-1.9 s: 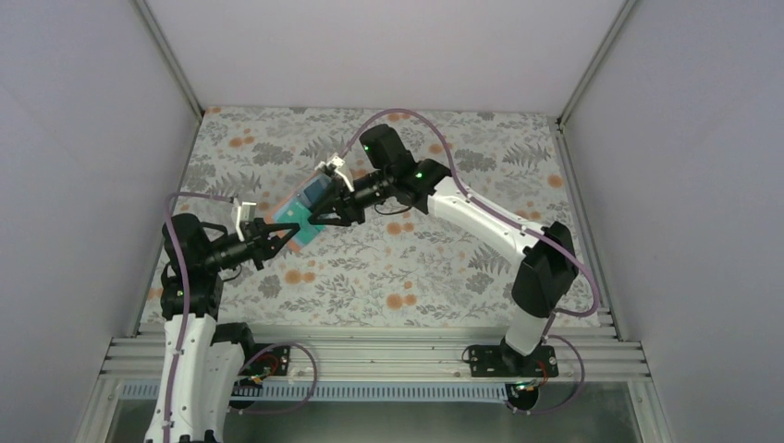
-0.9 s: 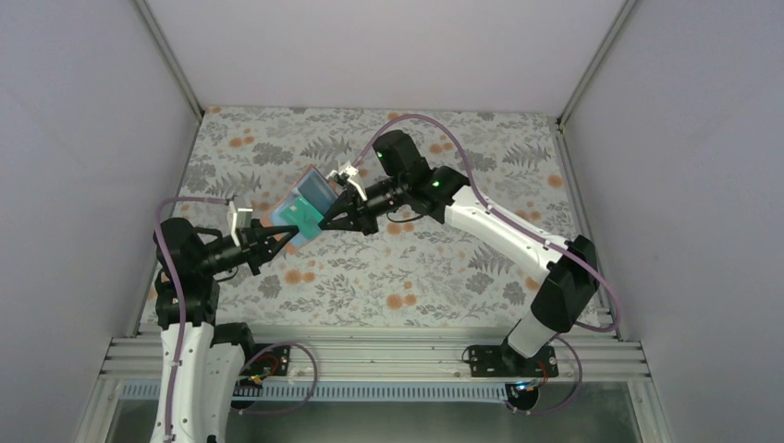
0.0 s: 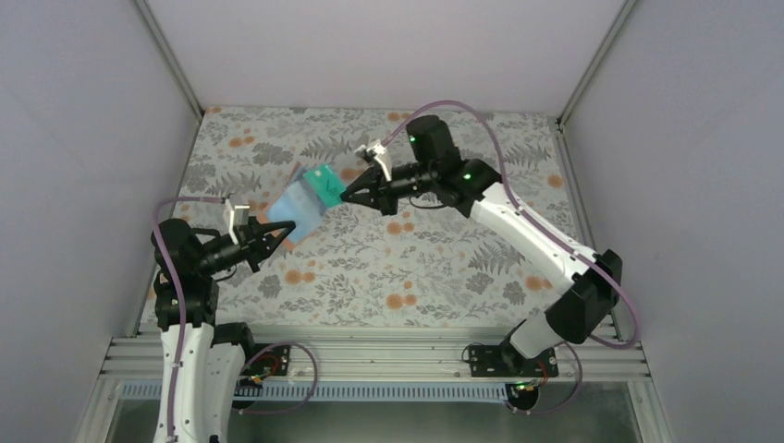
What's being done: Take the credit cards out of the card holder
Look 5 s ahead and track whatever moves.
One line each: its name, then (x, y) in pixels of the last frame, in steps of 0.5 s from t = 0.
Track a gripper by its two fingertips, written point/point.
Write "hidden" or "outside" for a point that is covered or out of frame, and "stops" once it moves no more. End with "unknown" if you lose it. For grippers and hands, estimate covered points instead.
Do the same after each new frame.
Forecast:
blue and tan card holder: (298, 204) (293, 208) (287, 209) (282, 209) (282, 209) (284, 213) (298, 226) (309, 232) (309, 221) (302, 193) (294, 207)
green credit card: (326, 185) (412, 131) (425, 167) (437, 203) (440, 206) (440, 206) (440, 206) (440, 206) hidden hidden hidden
blue credit card: hidden hidden hidden hidden hidden hidden hidden (326, 221) (326, 207) (320, 187) (316, 201)
robot's left gripper: (292, 221)/(293, 223) (288, 224)/(289, 226) (281, 224)/(282, 226) (279, 224)/(281, 225) (279, 224)/(281, 225) (281, 225)/(283, 226) (293, 240)/(294, 243) (296, 255)/(296, 259) (289, 224)/(300, 275) (266, 189)/(293, 220) (272, 193)/(295, 224)
robot's right gripper: (342, 197)/(342, 196) (418, 147)/(418, 147) (435, 204)/(436, 204) (441, 214)/(442, 215) (449, 208)/(462, 216) (431, 163)/(449, 162) (339, 208)/(342, 175) (327, 241)/(318, 212) (332, 213)/(332, 209) (321, 196)/(323, 193) (316, 213)/(317, 209)

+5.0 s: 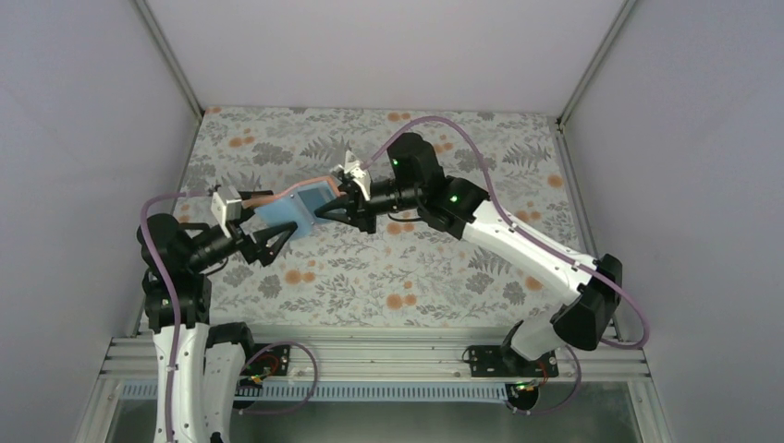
blue and tan card holder: (294, 207) (299, 207) (295, 204) (292, 208) (287, 202) (276, 186) (270, 180) (269, 180) (268, 182) (272, 189) (273, 190)
blue credit card: (316, 201) (322, 201) hidden hidden hidden hidden (274, 183) (273, 183) hidden hidden hidden
robot's left gripper: (272, 193)/(295, 224) (278, 198)/(297, 228) (289, 221)/(291, 224) (287, 221)/(289, 224) (284, 213)/(286, 216) (273, 199)/(275, 200) (270, 195)/(272, 196) (271, 196)/(273, 197) (273, 200)/(275, 200) (276, 204)/(278, 205) (277, 206)/(279, 207)
robot's right gripper: (316, 212)/(316, 209) (323, 214)/(323, 210) (317, 220)/(318, 195) (329, 212)/(336, 173) (326, 215)/(335, 175) (293, 212)/(315, 176) (271, 204)/(298, 171) (269, 208)/(293, 173) (277, 198)/(295, 175) (293, 177)/(315, 156) (289, 193)/(308, 164)

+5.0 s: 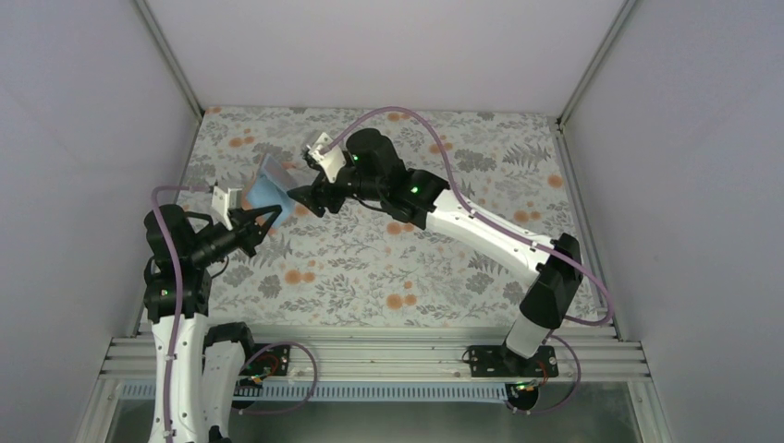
blue and tan card holder: (273, 190) (278, 184) (285, 196) (288, 200) (290, 204) stops
blue credit card: hidden (281, 196) (288, 210) (291, 214) (294, 218) stops
robot's left gripper: (277, 206)/(279, 207) (282, 206)/(283, 208) (289, 218)/(290, 220) (290, 221)/(291, 224) (290, 223)/(291, 226) (290, 222)/(295, 239) (290, 223)/(295, 241) (290, 223)/(291, 226) stops
robot's right gripper: (289, 193)/(308, 165) (287, 217)/(299, 185) (302, 223)/(301, 197) (300, 225)/(299, 207) (300, 230)/(299, 223) (305, 216)/(305, 215) (304, 214)/(304, 213) (312, 216)/(312, 206) (312, 214)/(312, 205) (309, 213)/(310, 203) (307, 218)/(307, 217)

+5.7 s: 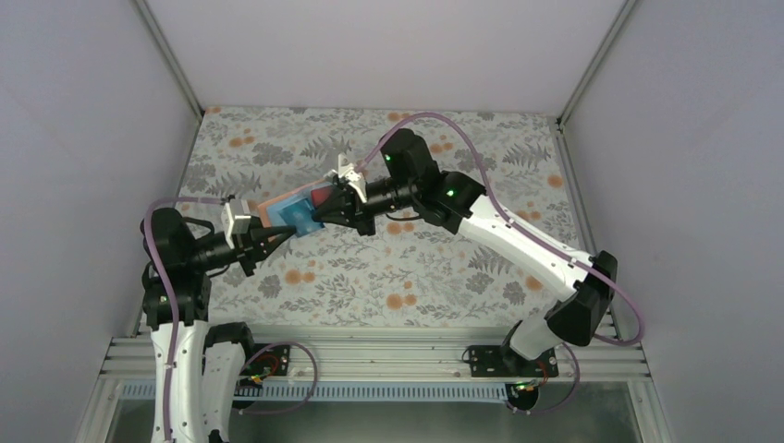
robot's right gripper: (316, 214)/(316, 213) (321, 215)/(321, 214) (335, 194)/(335, 193) (321, 211)/(321, 204) (316, 216)/(316, 203) (321, 218)/(320, 201) (315, 212)/(314, 202) (306, 217)/(305, 206) (307, 223)/(307, 222) stops

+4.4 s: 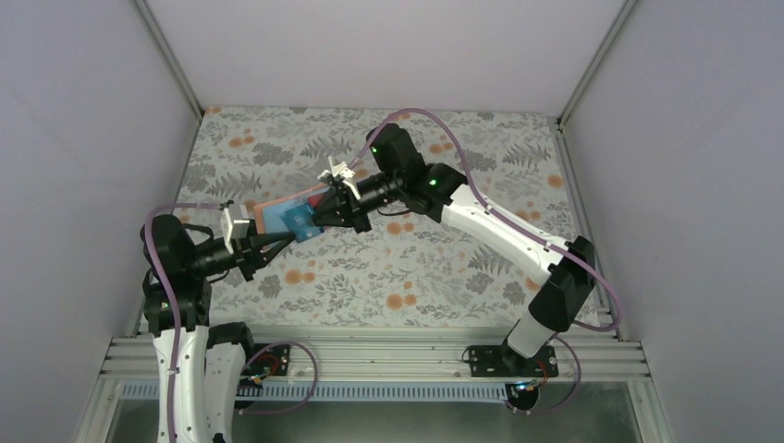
blue credit card: (303, 221) (305, 223) (306, 222) (310, 220) (312, 218) (309, 219) (307, 222) (309, 224) (319, 221) (353, 191) (388, 173)
robot's left gripper: (291, 227)/(293, 235) (292, 229)/(292, 231) (291, 227)/(292, 230) (290, 225)/(291, 227) (290, 225)/(291, 228) (290, 225)/(293, 233) (289, 224)/(293, 234) (290, 227)/(291, 229) (292, 229)/(293, 231) (289, 226)/(290, 229) (279, 219)/(281, 220)
robot's right gripper: (308, 222)/(308, 221) (312, 223)/(312, 222) (315, 220)/(315, 219) (320, 216)/(320, 215) (322, 217)/(322, 216) (318, 216)/(317, 215) (313, 223)/(313, 223) (314, 223)/(314, 222) (325, 223)/(325, 222) (355, 191)/(355, 190) (395, 169)/(396, 168)

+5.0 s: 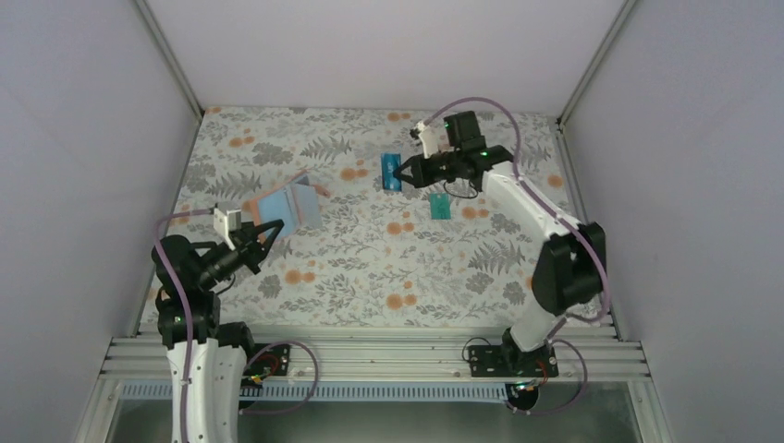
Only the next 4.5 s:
blue and tan card holder: (285, 206) (285, 206) (285, 206) (286, 205) (287, 204) (291, 207) (299, 217) (296, 222) (280, 214) (269, 209)
blue credit card: (391, 171) (397, 210) (402, 200) (406, 202) (409, 205) (409, 207) (409, 207) (409, 207) hidden hidden
robot's left gripper: (279, 220)/(280, 221) (277, 220)/(278, 221) (277, 220)/(278, 221) (277, 220)/(278, 221) (277, 220)/(278, 221) (280, 222)/(282, 223) (284, 228)/(285, 231) (282, 225)/(284, 228) (255, 195)/(286, 219) (255, 199)/(273, 209)
robot's right gripper: (395, 173)/(396, 173) (401, 211)/(401, 211) (408, 201)/(408, 201) (413, 205)/(413, 205) (414, 207)/(421, 206) (409, 193)/(423, 190) (345, 216)/(344, 178) (318, 219)/(317, 208) (291, 190)/(294, 188) (295, 213)/(297, 210)

